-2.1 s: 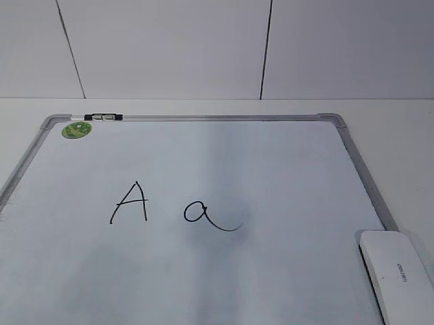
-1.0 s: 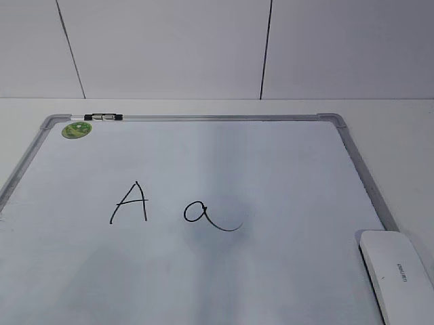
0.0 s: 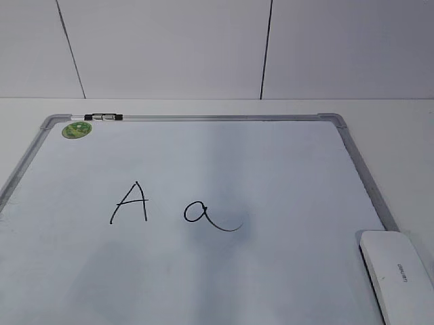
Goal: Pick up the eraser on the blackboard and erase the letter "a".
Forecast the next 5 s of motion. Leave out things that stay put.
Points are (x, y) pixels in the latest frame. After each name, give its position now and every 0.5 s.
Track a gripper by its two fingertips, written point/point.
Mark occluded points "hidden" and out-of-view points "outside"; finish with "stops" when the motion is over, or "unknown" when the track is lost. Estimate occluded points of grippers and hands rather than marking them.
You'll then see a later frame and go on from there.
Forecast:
robot's left gripper: outside outside outside outside outside outside outside/(6, 188) outside/(10, 164) outside/(30, 185) (3, 186)/(39, 188) (9, 195)/(44, 196)
robot's right gripper: outside outside outside outside outside outside outside (422, 163)/outside (419, 174)/outside (429, 189)/outside outside

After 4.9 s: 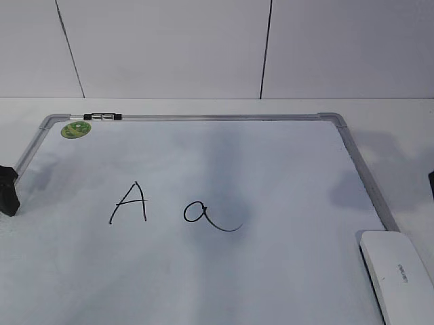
robot's left gripper: (8, 197)/(43, 198) (16, 188)/(49, 189) (17, 189)/(48, 190) (17, 189)/(48, 190) (17, 189)/(48, 190) (17, 189)/(48, 190) (16, 193)/(47, 194) (14, 197)/(45, 198) (14, 200)/(45, 200) (20, 206)/(46, 206) (22, 205)/(34, 205)
robot's right gripper: outside outside outside outside outside (431, 274)/outside (403, 263)/outside (392, 259)/outside (388, 255)/outside stops

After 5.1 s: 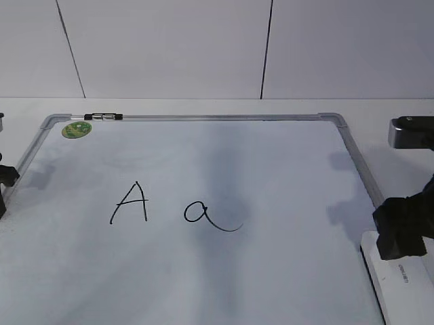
white board eraser: (401, 283) (401, 283) (401, 283) (401, 283) (401, 283) (401, 283) (401, 283) (401, 283) (402, 283) (399, 276) (387, 250)
robot's right gripper: (388, 255)/outside (391, 254)/outside (392, 273)/outside (386, 259)/outside (373, 291)/(429, 287) (377, 285)/(433, 282) (378, 284)/(428, 282) (380, 287)/(425, 285) (381, 287)/(424, 285) (385, 288)/(429, 285) (373, 255)/(415, 247)

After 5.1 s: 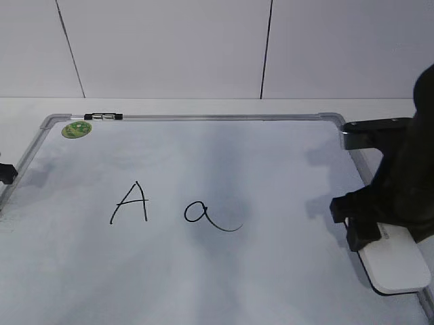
white board eraser: (384, 246) (312, 216) (266, 201) (248, 202) (234, 202) (219, 208) (208, 216) (223, 207) (237, 192) (251, 170) (286, 175)
robot's right gripper: (365, 250)/(407, 242) (288, 215)/(323, 202) (245, 208)/(276, 195) (237, 211)/(266, 197) (223, 214)/(248, 193) (201, 222)/(229, 204) (184, 232)/(212, 212) (207, 220)/(236, 203) (224, 207)/(253, 192) (231, 174)/(262, 160) (249, 168)/(281, 157)

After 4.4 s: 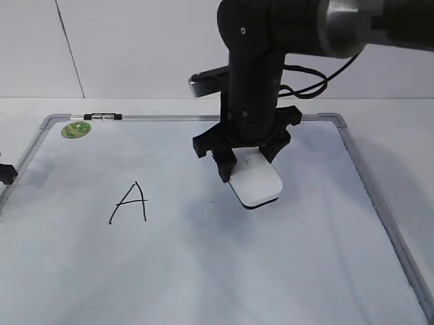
white board eraser: (247, 170) (282, 174) (311, 179) (330, 183) (350, 188) (361, 191) (359, 190) stops
robot's right gripper: (231, 176)/(261, 163) (241, 167)/(273, 156) (311, 196)/(346, 186) (341, 198)/(375, 192) (346, 196)/(379, 191) (346, 195)/(379, 190) (341, 194)/(374, 189) (338, 194)/(374, 189) (336, 194)/(374, 188) (339, 189)/(378, 183) (345, 169)/(386, 163)

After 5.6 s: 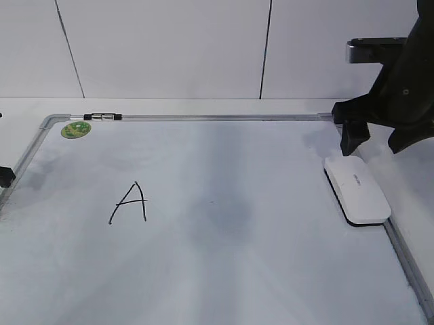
robot's left gripper: (11, 206)/(20, 206) outside/(15, 181) outside outside outside outside stops
robot's right gripper: (350, 154)/(391, 149) (354, 140)/(396, 135) (371, 96)/(417, 92) outside outside outside outside outside outside outside outside

